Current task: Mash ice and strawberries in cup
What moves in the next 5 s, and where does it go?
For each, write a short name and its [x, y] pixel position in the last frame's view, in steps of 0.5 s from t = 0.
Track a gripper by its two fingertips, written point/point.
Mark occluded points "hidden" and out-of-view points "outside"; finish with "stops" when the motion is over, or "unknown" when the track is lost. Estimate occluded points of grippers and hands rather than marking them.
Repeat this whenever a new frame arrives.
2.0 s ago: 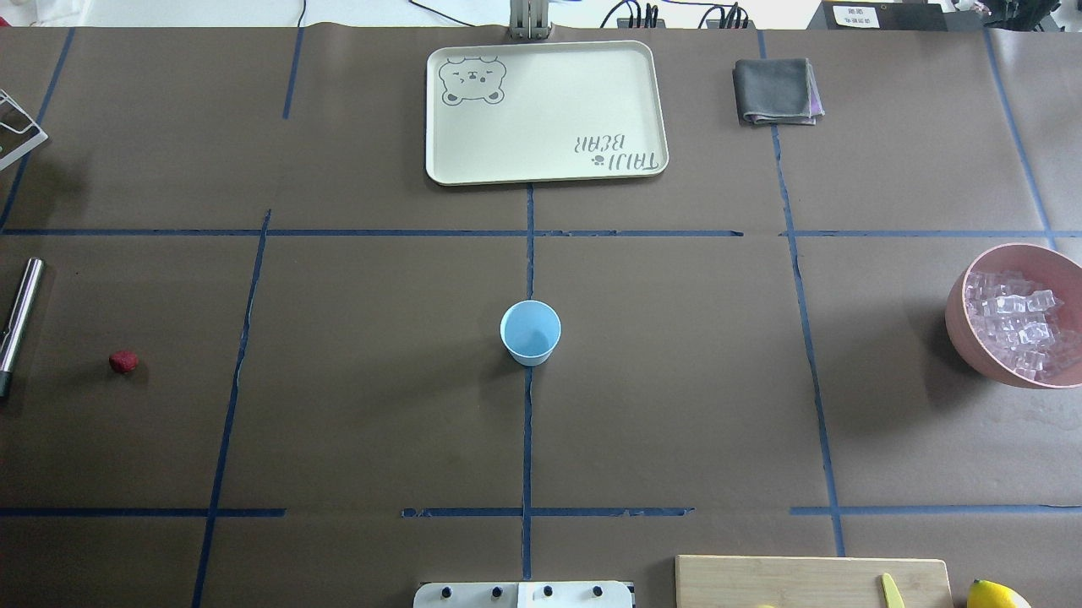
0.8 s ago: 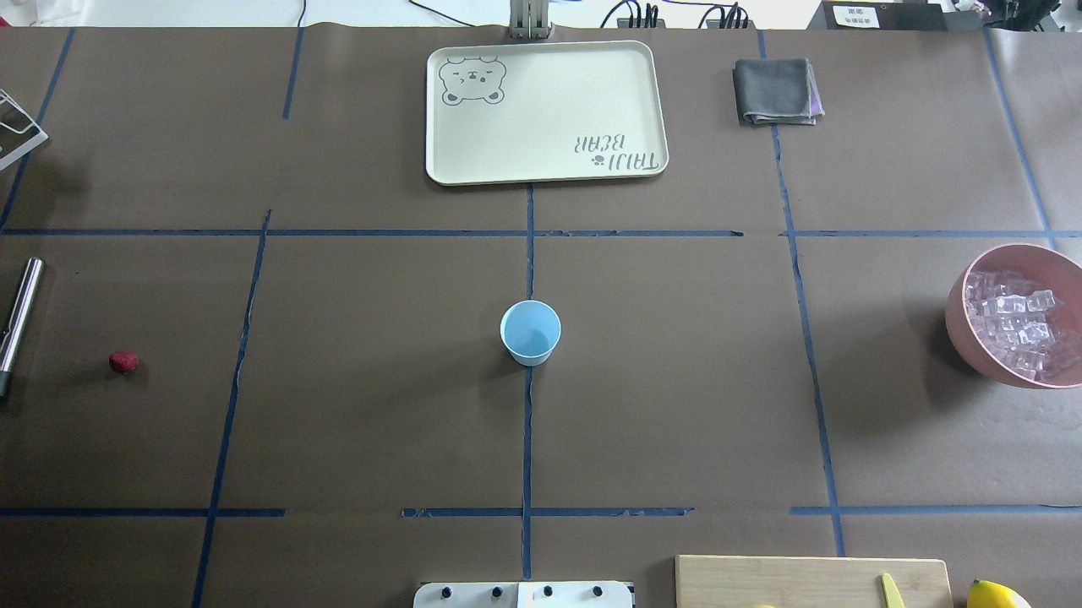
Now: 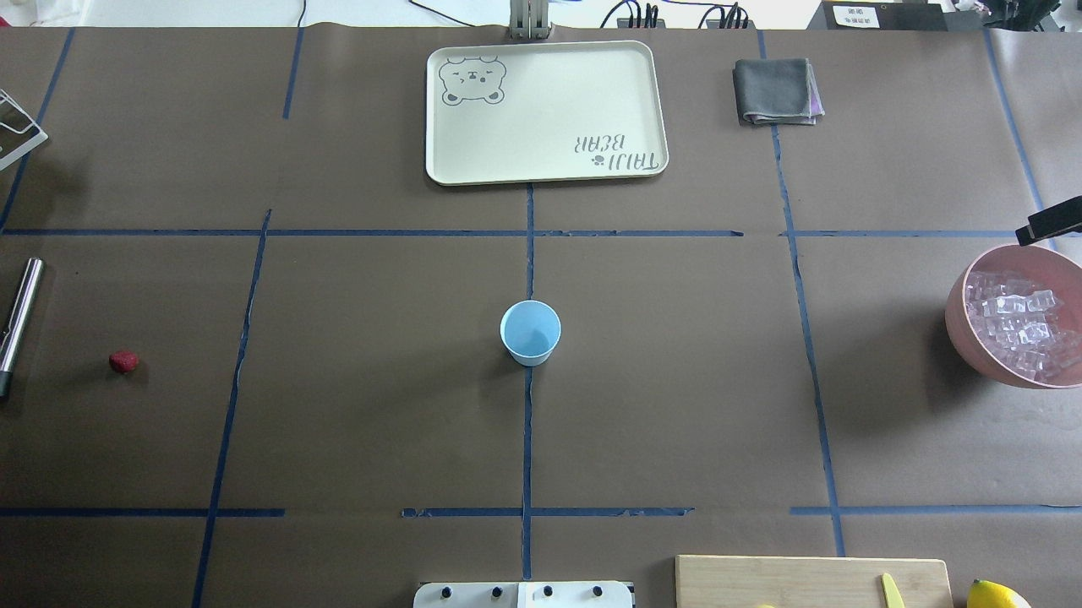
clear ice cube: [997, 306] [997, 306] [997, 306] [997, 306] [997, 306] [997, 306] [996, 306] [992, 301] [985, 281] [947, 251] [836, 215]
robot's right gripper: [1022, 238]/outside [982, 264]/[1040, 256] [981, 288]/[1031, 281] [980, 299]/[1028, 292] [977, 304]/[1025, 296] [976, 308]/[1022, 300] [983, 308]/[1010, 303] [989, 306]/[1004, 303] [984, 286]/[999, 283] [927, 245]/[941, 242] [829, 212]/[845, 209]

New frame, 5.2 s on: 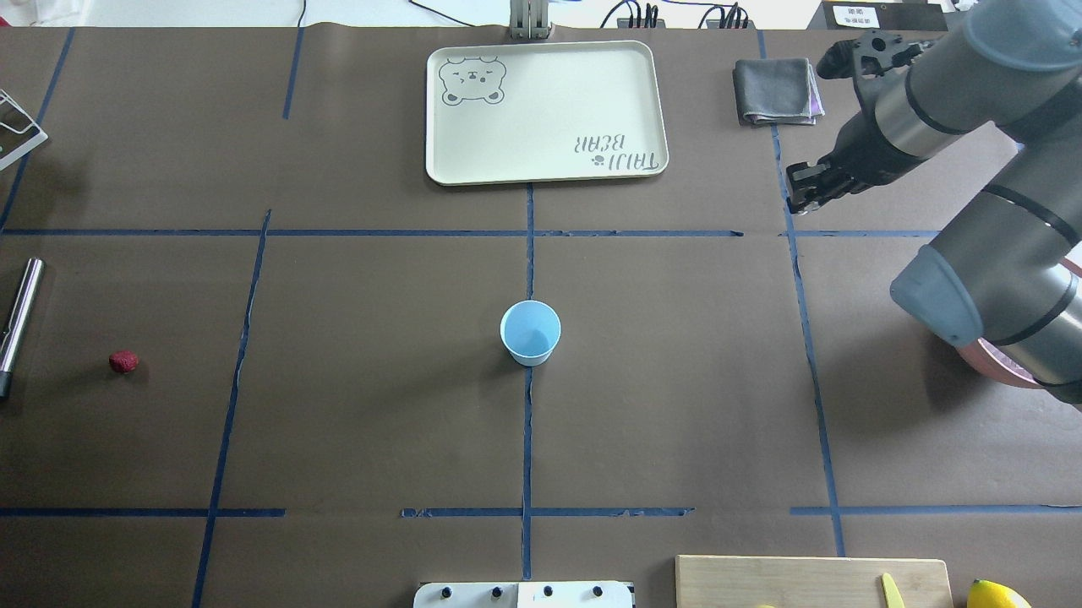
clear ice cube: [801, 204] [717, 225] hidden hidden hidden hidden [536, 345] stops
robot's right gripper: [796, 208]/[811, 205] [685, 234]/[701, 233] [575, 287]/[593, 287] [522, 304]/[539, 304] [519, 320]/[537, 319] [494, 321]/[556, 318] [498, 311]/[567, 308] [585, 263]/[654, 259] [766, 244]/[836, 229] [946, 273]/[1012, 252] [1018, 318]/[1080, 304]

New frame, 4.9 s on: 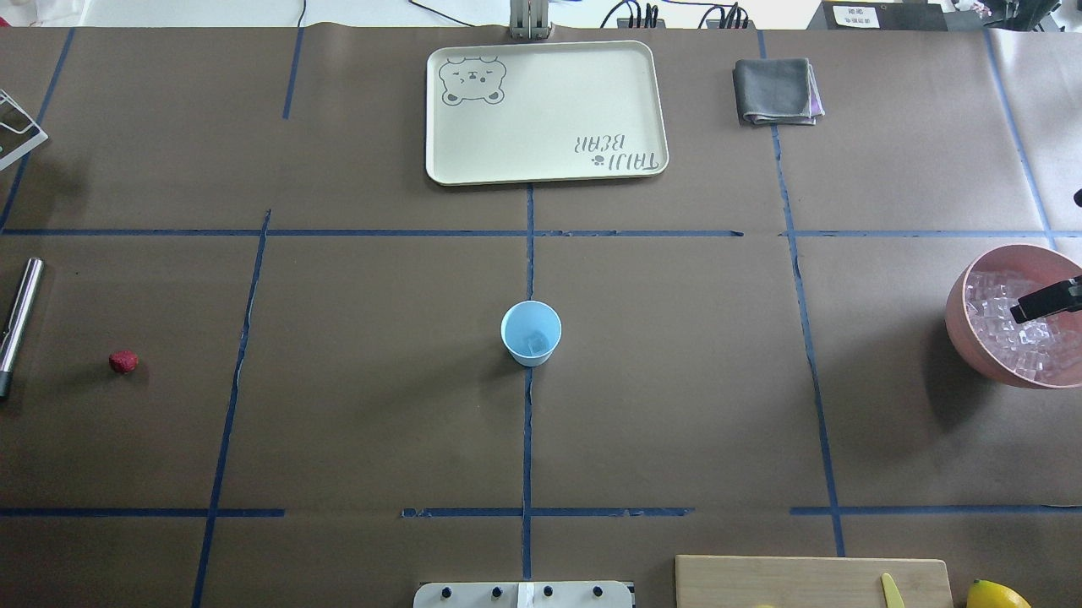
clear ice cube: [1031, 334] [1031, 334] [1031, 334] [1029, 335] [1021, 337] [1023, 334] [989, 292] [938, 234] [835, 219] [652, 247] [582, 279]
robot's right gripper: [1013, 313]/[1076, 297] [1019, 318]/[1077, 309] [1010, 327]/[1064, 319] [1001, 338]/[1052, 328] [1005, 340]/[1048, 331] [1016, 337]/[1031, 334] [1018, 311]/[1034, 308] [956, 240]/[973, 237] [769, 219]/[787, 219] [628, 250]/[647, 251] [545, 286]/[563, 288]

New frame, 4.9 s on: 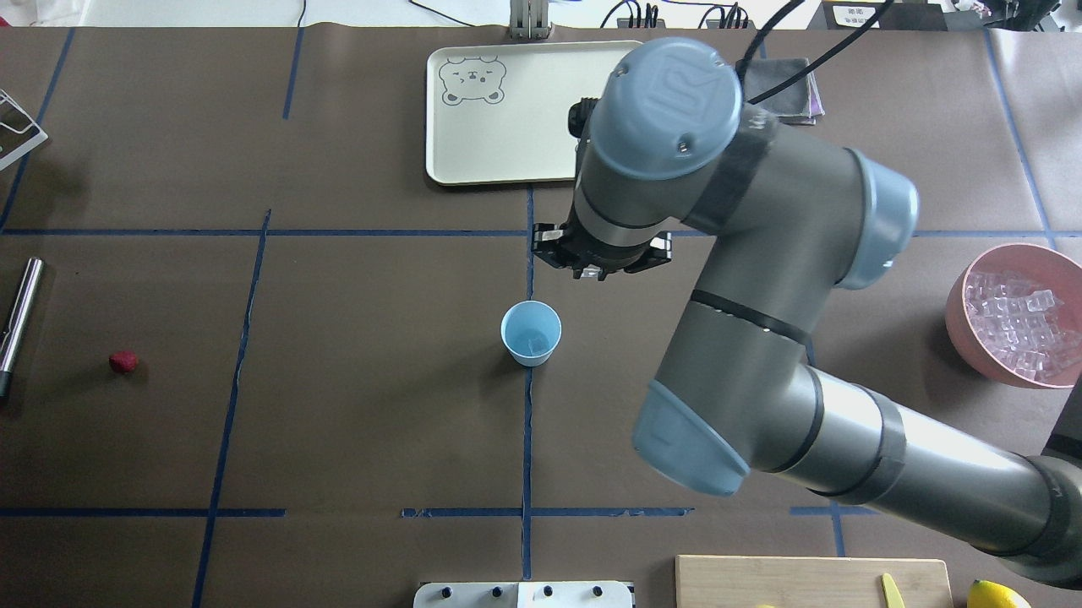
clear ice cube: [590, 272] [556, 303] [532, 326] [530, 333] [526, 343] stops
robot's right gripper: [557, 280]/[576, 281] [532, 305]/[549, 305] [526, 321]/[543, 321] [516, 323]/[555, 324] [505, 312]/[574, 313] [608, 259]/[677, 255] [812, 222]/[878, 203] [988, 261]/[1048, 233] [1026, 288]/outside [1014, 299]/[1072, 279] [1011, 310]/[1066, 291]

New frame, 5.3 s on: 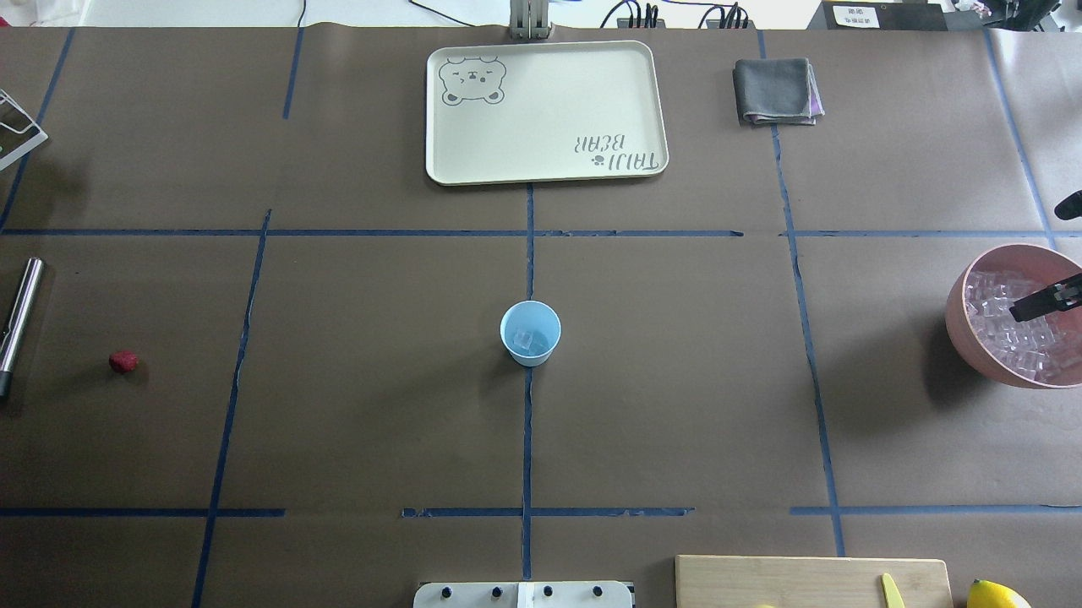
clear ice cube: [1041, 301] [1032, 308] [982, 276] [926, 239] [859, 208] [688, 229] [566, 275] [536, 310] [530, 325] [533, 338] [533, 338]
robot's right gripper: [1015, 314]/[1068, 295] [1023, 312]/[1048, 303] [1027, 306]/[1041, 301] [1001, 251]/[1018, 246] [841, 211]/[860, 208] [676, 233]/[695, 233] [557, 274]/[574, 275] [527, 308]/[544, 308] [519, 318]/[537, 317] [496, 318]/[561, 315] [529, 279]/[597, 274]

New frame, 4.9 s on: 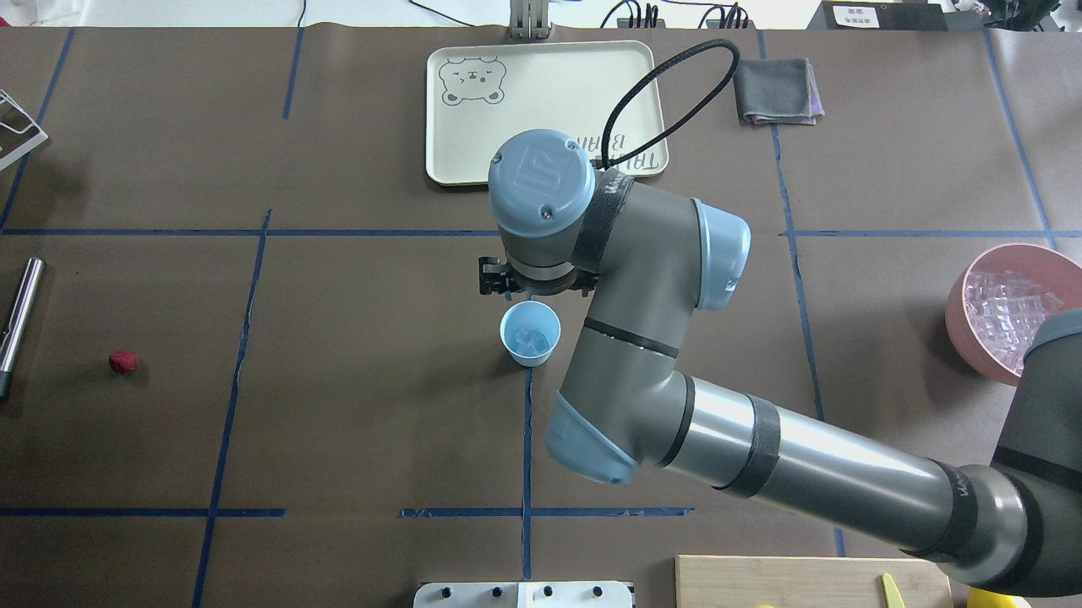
robot's left gripper: outside outside outside outside outside outside [11, 265]/[69, 276] [70, 326]/[125, 334] [94, 348]/[151, 356] [101, 354]/[157, 363] [121, 359]/[144, 363]
robot's right gripper: [512, 293]/[581, 290] [606, 229]/[673, 220] [815, 192]/[877, 170] [1027, 225]/outside outside outside stops

